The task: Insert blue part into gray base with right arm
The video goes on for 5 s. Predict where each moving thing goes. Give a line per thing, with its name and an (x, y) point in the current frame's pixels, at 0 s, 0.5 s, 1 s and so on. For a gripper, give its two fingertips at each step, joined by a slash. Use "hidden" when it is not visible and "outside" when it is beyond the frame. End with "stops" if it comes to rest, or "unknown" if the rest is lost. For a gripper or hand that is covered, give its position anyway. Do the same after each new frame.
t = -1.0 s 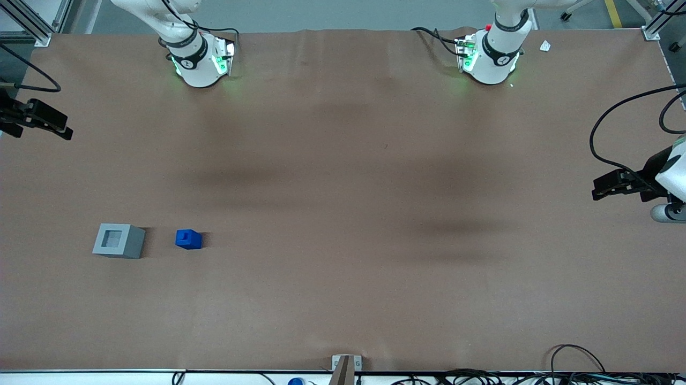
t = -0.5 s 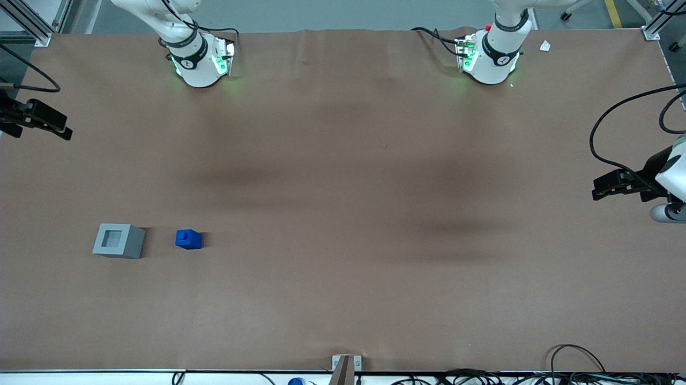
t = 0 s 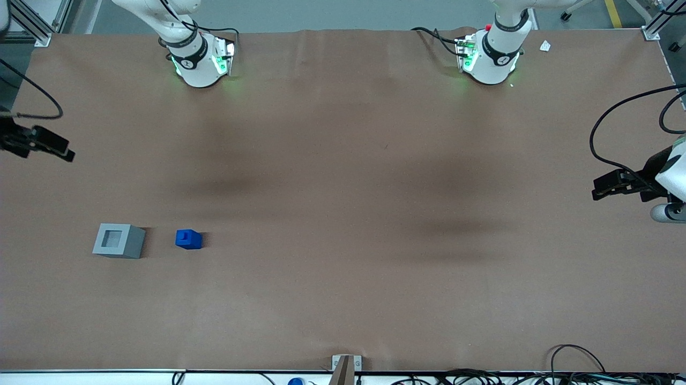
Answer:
blue block part: (189, 240) (189, 240) (189, 240) (189, 240) (189, 241) (189, 241) (189, 241) (165, 239) (130, 235) (104, 233) (104, 233)
gripper: (32, 155)/(73, 158) (86, 200)/(121, 203) (129, 229)/(158, 231) (154, 234)/(182, 235) (166, 235)/(193, 236) (172, 235)/(195, 236) (178, 236)/(193, 236) (151, 233)/(167, 234) (99, 231)/(115, 232) (91, 229)/(107, 229) (92, 228)/(108, 228)

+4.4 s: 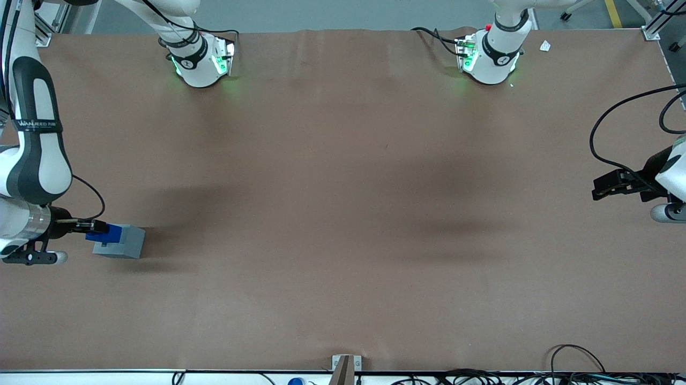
gripper: (91, 229)/(107, 229) (91, 228)/(107, 228) (95, 227)/(110, 228) (92, 228)/(107, 229) (92, 228)/(107, 229) (92, 232)/(107, 232) (94, 233)/(110, 234) (95, 233)/(111, 235) (89, 234)/(117, 239) (59, 236)/(91, 241) (17, 191)/(58, 194)

